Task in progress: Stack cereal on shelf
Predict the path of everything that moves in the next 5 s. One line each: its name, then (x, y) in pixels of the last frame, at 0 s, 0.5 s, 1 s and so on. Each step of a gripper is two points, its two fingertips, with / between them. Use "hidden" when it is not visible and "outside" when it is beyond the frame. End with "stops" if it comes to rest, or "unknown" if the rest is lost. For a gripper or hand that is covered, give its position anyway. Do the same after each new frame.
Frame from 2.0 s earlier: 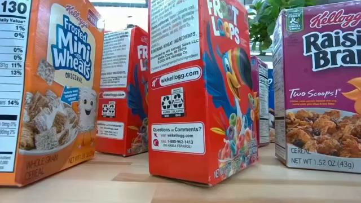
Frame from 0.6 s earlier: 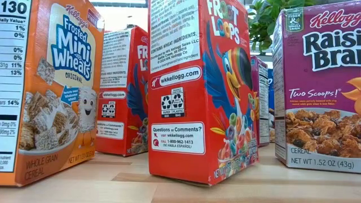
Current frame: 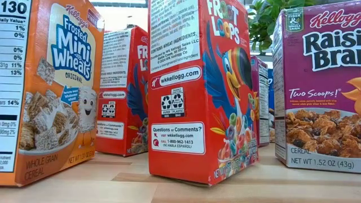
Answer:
right gripper: outside outside outside outside outside (263, 45)/(316, 48) (256, 73)/(299, 73) (262, 87)/(283, 87) (253, 72)/(263, 72) (230, 43)/(241, 43) outside

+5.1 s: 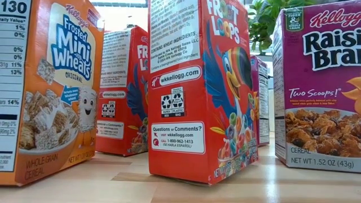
right gripper: outside (180, 62)/(195, 62) (178, 65)/(201, 65) (175, 67)/(207, 67) outside outside outside outside outside outside outside

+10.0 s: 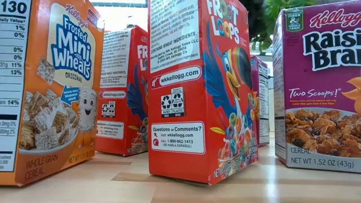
right gripper: (223, 48)/(234, 48) outside outside (186, 62)/(200, 62) (186, 62)/(200, 62) (185, 60)/(201, 60) (184, 58)/(202, 58) (183, 59)/(203, 59) (183, 67)/(203, 67) (182, 64)/(204, 64) (180, 63)/(206, 63)

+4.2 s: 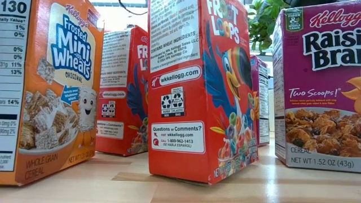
orange Mini-Wheats cereal box: (41, 87) (41, 87) (41, 87) (41, 87) (41, 87) (41, 87) (41, 87) (41, 87) (50, 87) (60, 86) (61, 87)

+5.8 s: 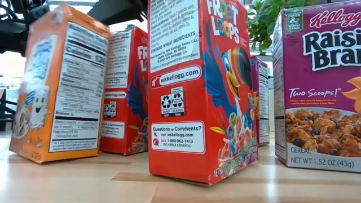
orange Mini-Wheats cereal box: (61, 87) (67, 85) (63, 84) (64, 83) (60, 83) (53, 84) (58, 56) (111, 0) (174, 16) (166, 48) hidden
red Froot Loops cereal box: (133, 92) (138, 93) (139, 94) (139, 94) (139, 94) (139, 94) (142, 93) (148, 94) stops
left gripper: (83, 35)/(86, 64) (83, 35)/(86, 64) (83, 35)/(86, 64) (83, 35)/(86, 64) (83, 35)/(86, 64) (83, 35)/(86, 64) (83, 35)/(86, 64) (83, 35)/(86, 64) (84, 35)/(86, 64) (86, 39)/(87, 65) (89, 44)/(88, 70)
right gripper: (85, 16)/(97, 27) (94, 21)/(104, 33) (80, 0)/(89, 27) (66, 0)/(87, 29) (43, 4)/(88, 42) (21, 14)/(87, 46) (33, 18)/(82, 42) outside outside (164, 11)/(178, 20) outside

